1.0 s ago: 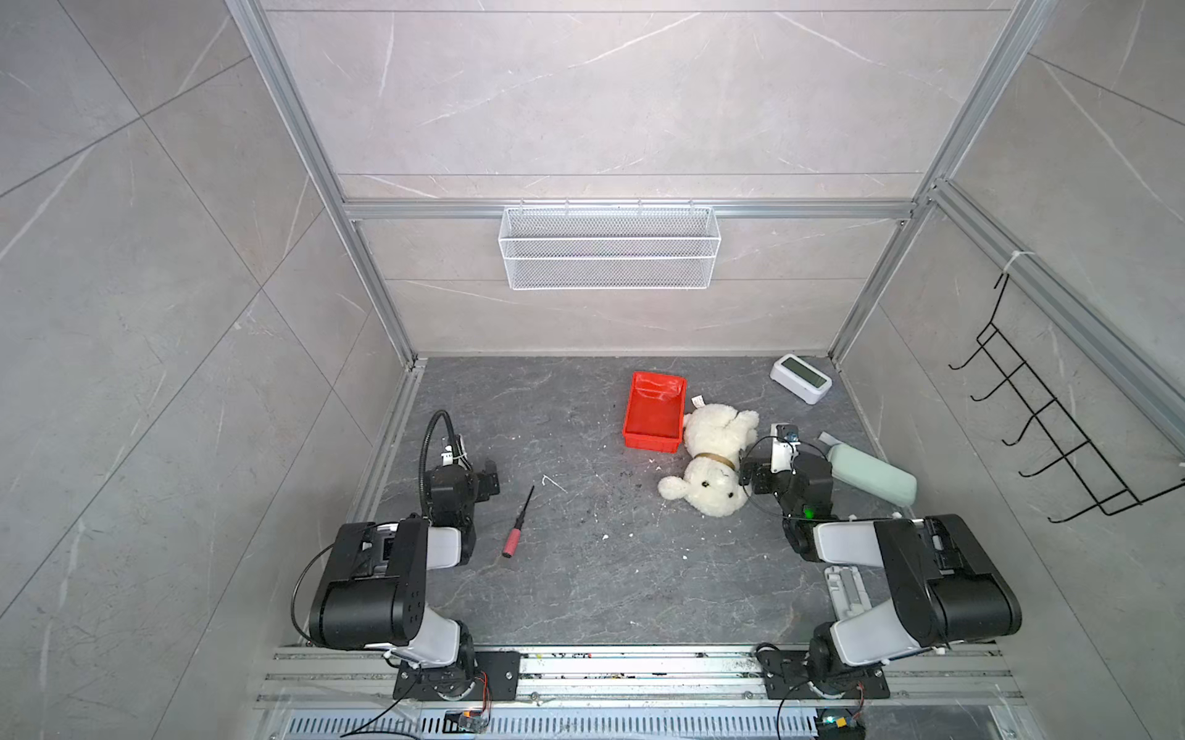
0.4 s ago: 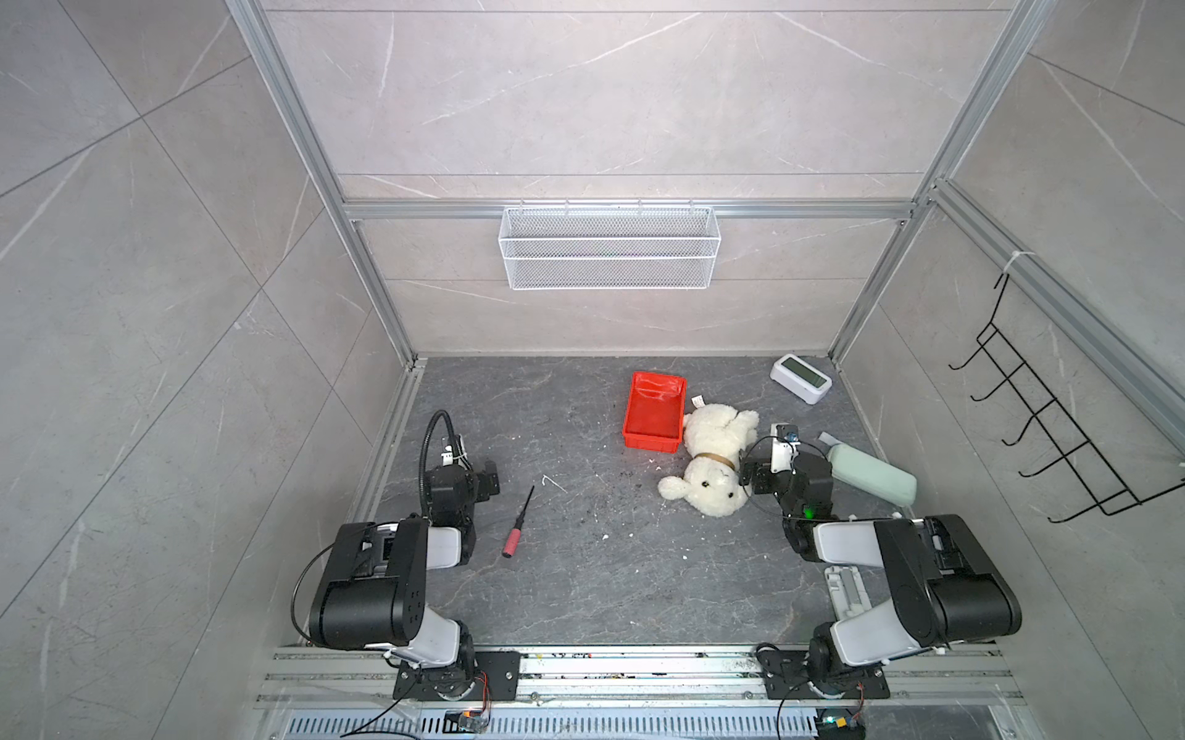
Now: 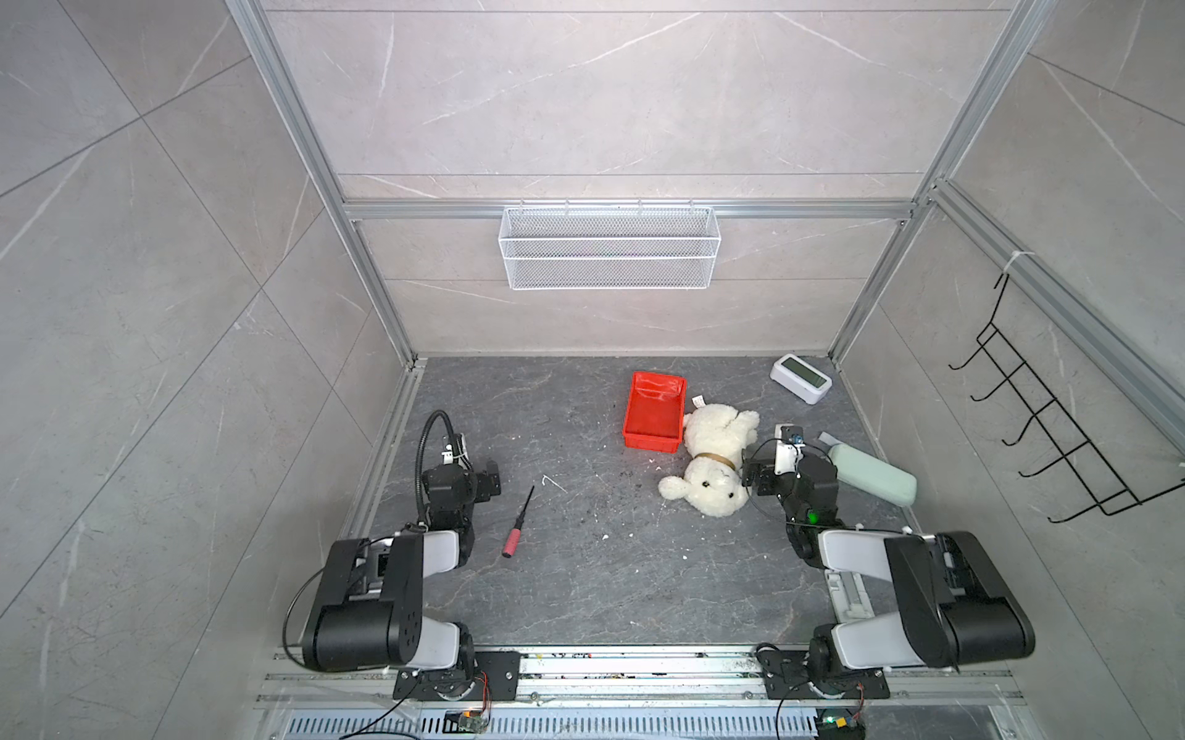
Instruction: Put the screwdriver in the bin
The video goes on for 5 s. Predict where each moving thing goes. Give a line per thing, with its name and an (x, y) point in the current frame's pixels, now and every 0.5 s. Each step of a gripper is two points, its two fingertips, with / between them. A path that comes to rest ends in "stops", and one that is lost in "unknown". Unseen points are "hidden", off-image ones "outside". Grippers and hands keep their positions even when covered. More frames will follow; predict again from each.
red-handled screwdriver: (518, 524) (518, 524) (518, 524) (518, 524) (518, 524) (520, 524) (524, 523) (541, 476) (582, 428) hidden hidden
left gripper: (500, 490)/(496, 468) (515, 476)/(515, 450) (546, 503)/(552, 474) (540, 521)/(544, 492) (535, 548)/(507, 525) (524, 546)/(498, 531) (520, 542)/(507, 535) (540, 497)/(527, 488) (582, 448)/(569, 439) (606, 435)/(594, 426) (626, 431)/(613, 423)
right gripper: (744, 485)/(748, 462) (744, 470)/(750, 433) (689, 466)/(715, 503) (635, 526)/(680, 553) (626, 537)/(674, 561) (626, 540)/(674, 564) (626, 540)/(674, 564) (630, 526)/(679, 555) (655, 497)/(693, 532) (665, 485)/(698, 523) (670, 479)/(701, 517)

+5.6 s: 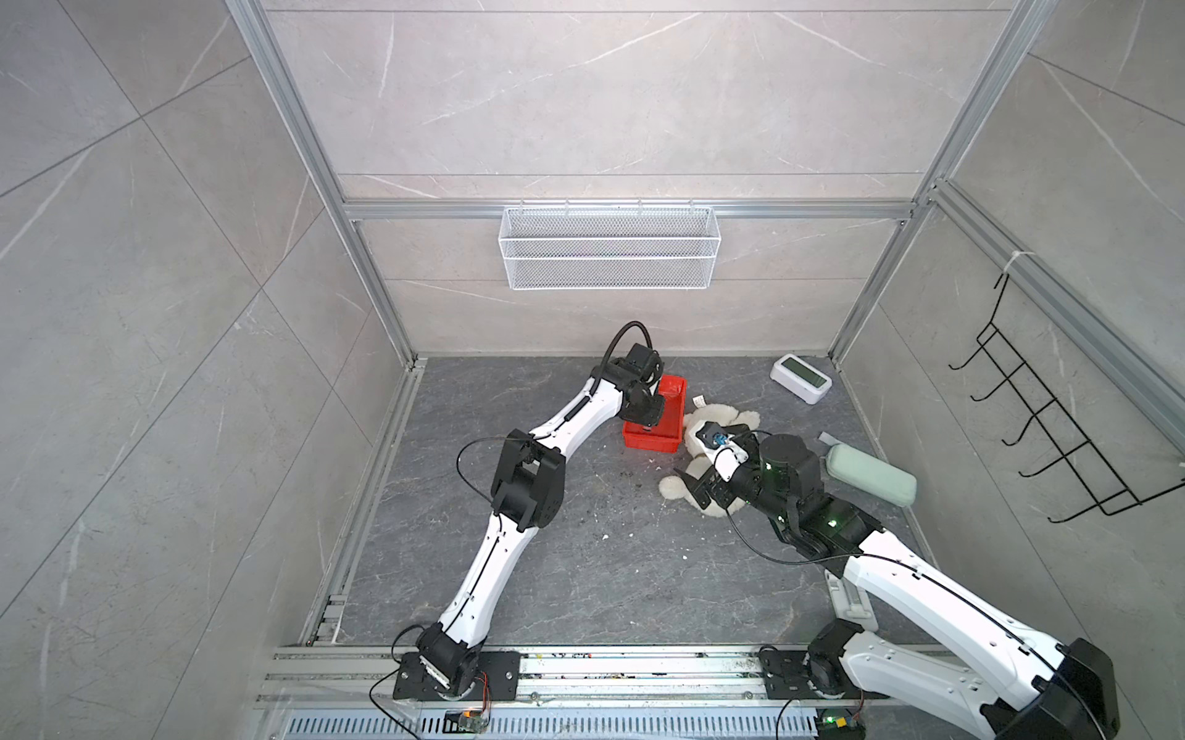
left gripper: (650, 425)/(637, 418) (652, 429)/(635, 420) (656, 428)/(640, 416) (670, 410)/(675, 385) (637, 434)/(647, 405) (566, 481)/(573, 454) (517, 499)/(519, 472) (489, 495)/(486, 470) stops
right gripper: (676, 472)/(704, 511) (677, 474)/(706, 513) (678, 475)/(707, 514) (678, 475)/(707, 514) (687, 467)/(710, 504) (719, 481)/(727, 472) (739, 492)/(741, 459) stops

